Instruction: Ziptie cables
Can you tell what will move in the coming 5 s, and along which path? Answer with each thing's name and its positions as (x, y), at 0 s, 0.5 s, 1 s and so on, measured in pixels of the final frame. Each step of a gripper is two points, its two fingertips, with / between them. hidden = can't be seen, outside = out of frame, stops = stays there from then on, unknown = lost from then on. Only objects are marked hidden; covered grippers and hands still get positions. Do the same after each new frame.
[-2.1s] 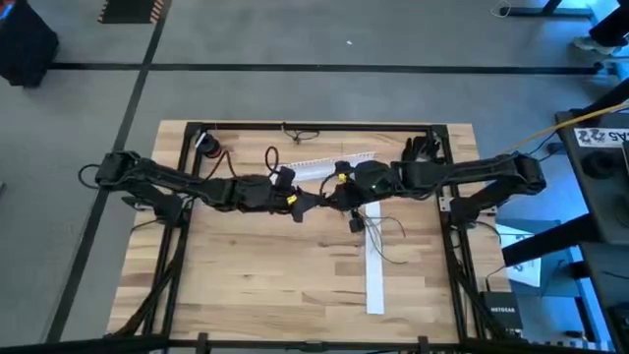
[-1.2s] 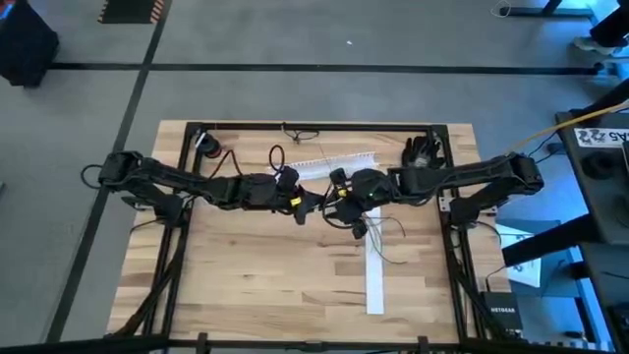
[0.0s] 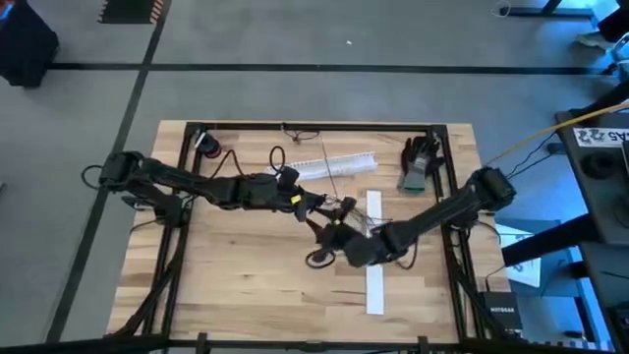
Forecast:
bundle of thin wires: (350, 216) (344, 219) (338, 221) (334, 217) (330, 211) (329, 211) (328, 211) (335, 205) (333, 206) (333, 208) (320, 211)
black zip tie: (328, 167) (326, 167) (323, 167) (335, 176) (350, 187) (346, 177) (342, 167) (346, 174) (347, 170) (337, 163) (297, 165)
left gripper: (327, 198)/(327, 201) (327, 198)/(327, 201) (327, 199)/(327, 201) (329, 200)/(329, 203) (330, 203)/(330, 206) (328, 203)/(328, 206) (325, 204)/(325, 207) (320, 205)/(319, 209) (315, 214)/(314, 219) (310, 214)/(309, 224) (279, 215)/(278, 223)
right gripper: (313, 207)/(306, 219) (313, 231)/(307, 239) (312, 254)/(309, 259) (331, 239)/(328, 247) (355, 213)/(351, 227) (344, 204)/(342, 214) (333, 195)/(334, 201) (339, 182)/(340, 185) (339, 181)/(340, 184) (328, 191)/(329, 194) (305, 196)/(306, 199)

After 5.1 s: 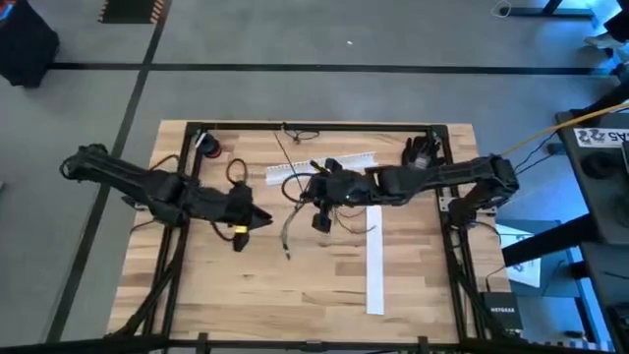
bundle of thin wires: (317, 211) (306, 212) (306, 212) (306, 212) (306, 212) (306, 212) (302, 221) (296, 232) stops
white slotted cable duct: (322, 168) (322, 168) (322, 168) (322, 168) (322, 169) (321, 171) (318, 190) (315, 207) (309, 208) (305, 206) (304, 207)
flat white duct cover: (374, 252) (374, 252) (374, 252) (374, 252) (374, 252) (374, 252) (374, 261) (375, 274) stops
black zip tie: (289, 165) (280, 177) (270, 167) (269, 167) (269, 167) (269, 167) (265, 179) (258, 195) (255, 200) stops
black zip tie: hidden hidden (260, 210) (259, 210) (259, 210) (259, 210) (258, 225) (251, 244) (247, 251) stops
left gripper: (272, 215)/(272, 223) (273, 218)/(272, 226) (278, 211)/(276, 220) (281, 192)/(275, 200) (278, 177)/(273, 186) (276, 172)/(273, 182) (274, 186)/(271, 195) (271, 203)/(269, 211) (269, 208)/(265, 217) (264, 223)/(258, 232) (255, 254)/(246, 259)
right gripper: (301, 197)/(302, 200) (297, 194)/(297, 201) (316, 187)/(312, 199) (329, 163)/(325, 177) (337, 153)/(334, 167) (341, 161)/(341, 173) (339, 181)/(339, 191) (333, 199)/(334, 209) (332, 198)/(333, 208) (326, 195)/(324, 206) (322, 199)/(318, 211)

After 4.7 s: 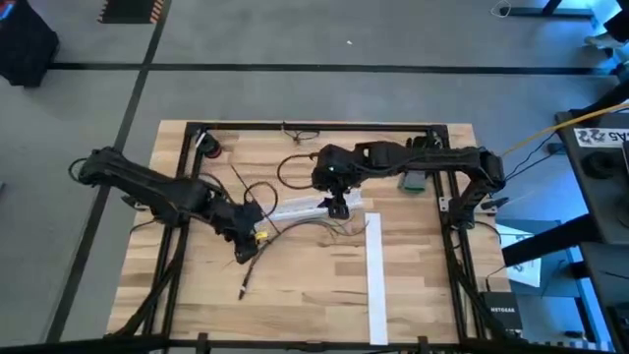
bundle of thin wires: (294, 236) (294, 236) (294, 236) (294, 236) (295, 236) (297, 230) (301, 222) (305, 218) (305, 216) stops
black zip tie: (255, 200) (255, 200) (255, 200) (255, 200) (255, 201) (271, 202) (281, 191) (288, 180) (290, 177) (291, 174) (292, 172)
black zip tie: (247, 251) (247, 251) (247, 251) (247, 251) (250, 249) (266, 224) (282, 205) (297, 189) (298, 187) stops
left gripper: (262, 233)/(254, 241) (251, 267)/(241, 270) (255, 274)/(241, 272) (254, 275)/(243, 273) (252, 272)/(248, 273) (252, 251)/(249, 253) (257, 232)/(255, 235) (261, 224)/(259, 227) (264, 221)/(262, 224) (266, 217)/(264, 220) (266, 215)/(264, 218)
right gripper: (322, 196)/(318, 206) (321, 202)/(318, 213) (321, 202)/(318, 213) (317, 200)/(313, 210) (316, 199)/(313, 209) (310, 191)/(307, 202) (305, 178)/(301, 191) (302, 172)/(298, 188) stops

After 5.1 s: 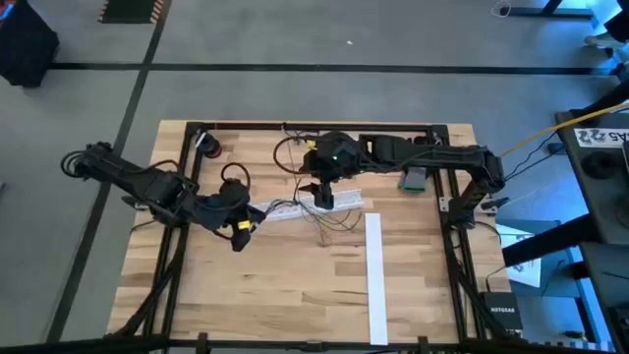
black zip tie: (293, 172) (294, 172) (295, 172) (296, 171) (300, 170) (299, 171) (302, 165) (301, 147) (299, 155) (293, 165) (290, 169)
black zip tie: (301, 185) (301, 185) (302, 185) (303, 186) (309, 193) (328, 201) (338, 206) (321, 203) (314, 214) (283, 246) (282, 250)
left gripper: (266, 214)/(264, 217) (266, 214)/(264, 217) (266, 213)/(264, 216) (266, 213)/(264, 216) (268, 212)/(266, 215) (269, 212)/(267, 215) (264, 212)/(262, 215) (258, 206)/(256, 209) (257, 206)/(255, 209) (250, 213)/(248, 216) (248, 218)/(246, 221)
right gripper: (302, 172)/(298, 188) (302, 172)/(298, 188) (304, 174)/(300, 191) (305, 177)/(302, 193) (312, 192)/(310, 206) (304, 199)/(301, 209) (309, 195)/(309, 199) (319, 191)/(319, 195) (318, 193)/(318, 196) (310, 200)/(310, 204) (307, 205)/(307, 208)

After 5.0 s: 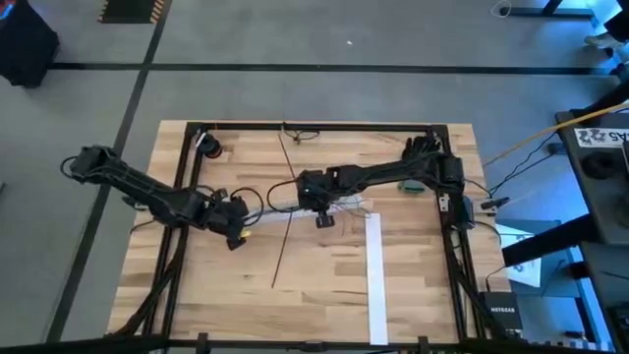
right gripper: (307, 205)/(307, 208) (303, 198)/(302, 206) (289, 193)/(286, 206) (295, 195)/(294, 204) (290, 194)/(287, 202) (303, 197)/(302, 204) (322, 204)/(322, 211) stops

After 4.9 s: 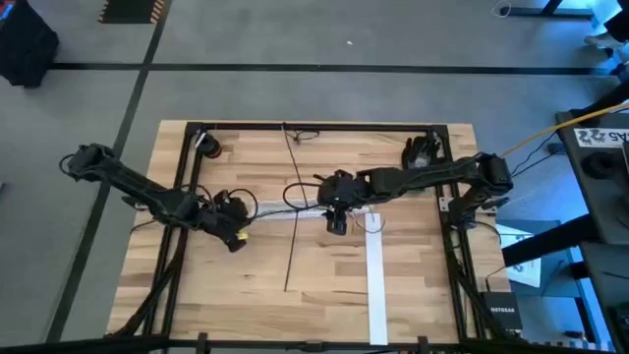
black zip tie: (291, 251) (290, 250) (285, 246) (279, 243) hidden hidden hidden hidden hidden hidden (246, 234)
left gripper: (250, 219)/(248, 223) (249, 213)/(247, 219) (267, 212)/(265, 218) (284, 210)/(282, 217) (282, 209)/(280, 216) (274, 209)/(272, 215) (269, 212)/(267, 218) stops
right gripper: (321, 208)/(321, 214) (321, 208)/(321, 214) (325, 205)/(325, 211) (329, 202)/(329, 208) (329, 201)/(329, 207) (327, 201)/(327, 206) (327, 201)/(327, 207) (326, 197)/(325, 203) (335, 197)/(334, 205) (344, 217)/(343, 228) (344, 228)/(343, 239)

